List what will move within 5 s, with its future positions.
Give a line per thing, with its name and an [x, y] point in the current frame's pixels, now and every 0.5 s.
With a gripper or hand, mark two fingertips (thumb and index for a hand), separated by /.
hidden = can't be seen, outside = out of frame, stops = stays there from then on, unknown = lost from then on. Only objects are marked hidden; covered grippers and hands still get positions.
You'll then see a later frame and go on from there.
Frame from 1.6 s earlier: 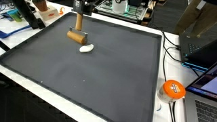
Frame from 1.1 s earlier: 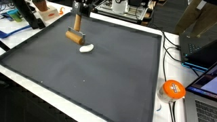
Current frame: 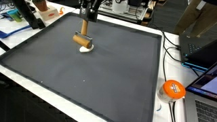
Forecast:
wooden hand roller: [83, 37] [84, 37] [85, 37] [85, 36] [83, 36] [81, 33] [80, 18] [86, 11] [87, 20] [89, 29] [91, 36]
gripper: [84, 16]/[90, 18] [82, 13]/[88, 15] [86, 16]/[92, 17] [86, 15]/[92, 16] [87, 16]/[93, 18] [79, 12]/[86, 15] outside outside outside outside/[80, 4] [84, 10]/[85, 15]

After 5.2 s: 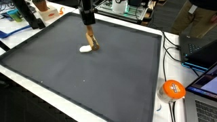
wooden hand roller: [92, 39] [90, 34] [88, 30] [86, 27] [83, 36] [85, 40] [87, 42] [87, 41] [87, 40] [87, 40] [89, 41]
gripper: [84, 14]/[87, 19] [71, 7]/[78, 10] [74, 5]/[83, 6] [72, 6]/[82, 6] [72, 19]/[81, 19] [77, 25]/[86, 25] [79, 28]/[88, 28] [80, 27]/[89, 27] [80, 27]/[88, 27] [80, 25]/[89, 25] [82, 26]/[91, 25]

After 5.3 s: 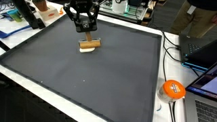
wooden hand roller: [90, 42] [90, 43] [89, 45] [83, 34] [79, 30] [75, 26] [73, 25] [76, 32] [76, 38] [74, 43] [75, 46]
human hand: [214, 16]/[211, 21] [214, 16]/[211, 21] [213, 16]/[211, 20] [213, 15]/[210, 20] [213, 15]/[210, 20] [213, 15]/[210, 20] [213, 15]/[210, 20] [213, 15]/[210, 19] [212, 14]/[209, 19] [212, 13]/[209, 18] [212, 13]/[209, 17]
gripper: [81, 28]/[90, 27] [81, 29]/[90, 28] [81, 32]/[90, 31] [71, 10]/[82, 10] outside outside [55, 0]/[65, 4] [62, 12]/[71, 16] [62, 18]/[71, 22] [58, 25]/[67, 28] [57, 28]/[66, 31]

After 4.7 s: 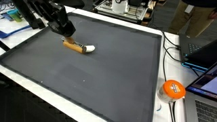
wooden hand roller: [73, 45] [76, 47] [79, 48] [82, 48] [82, 49] [81, 50] [82, 51] [80, 51] [79, 53] [80, 53] [74, 47]
gripper: [56, 26]/[65, 30] [60, 29]/[69, 32] [63, 33]/[72, 36] [65, 34]/[74, 37] [65, 35]/[74, 37] [66, 35]/[74, 38] [66, 35]/[75, 38] [64, 35]/[73, 38] [64, 37]/[73, 40] [67, 39]/[76, 42] [60, 35]/[69, 39]

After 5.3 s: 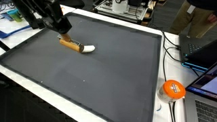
wooden hand roller: [70, 43] [76, 27] [77, 25] [67, 30] [58, 34] [62, 30] [62, 29] [61, 27] [64, 25] [70, 28] [71, 26]
gripper: [51, 23]/[60, 27] outside/[63, 3] outside/[63, 1] [46, 7]/[54, 12] [35, 6]/[41, 10] [39, 3]/[45, 7] [40, 2]/[45, 7] outside/[42, 3] outside [49, 2]/[55, 5] [52, 1]/[58, 4]

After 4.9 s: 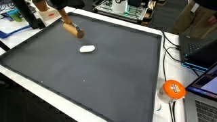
wooden hand roller: [71, 25] [71, 27] [68, 29] [75, 24] [80, 31] [79, 33] [79, 35] [78, 35] [80, 32] [83, 33] [81, 35]
gripper: [52, 0]/[57, 3] [52, 2]/[58, 5] [49, 3]/[55, 6] outside [69, 7]/[76, 9] [68, 10]/[75, 12] [68, 12]/[75, 14] [68, 12]/[75, 14] [73, 8]/[80, 10] [77, 10]/[83, 11] [77, 12]/[83, 14]

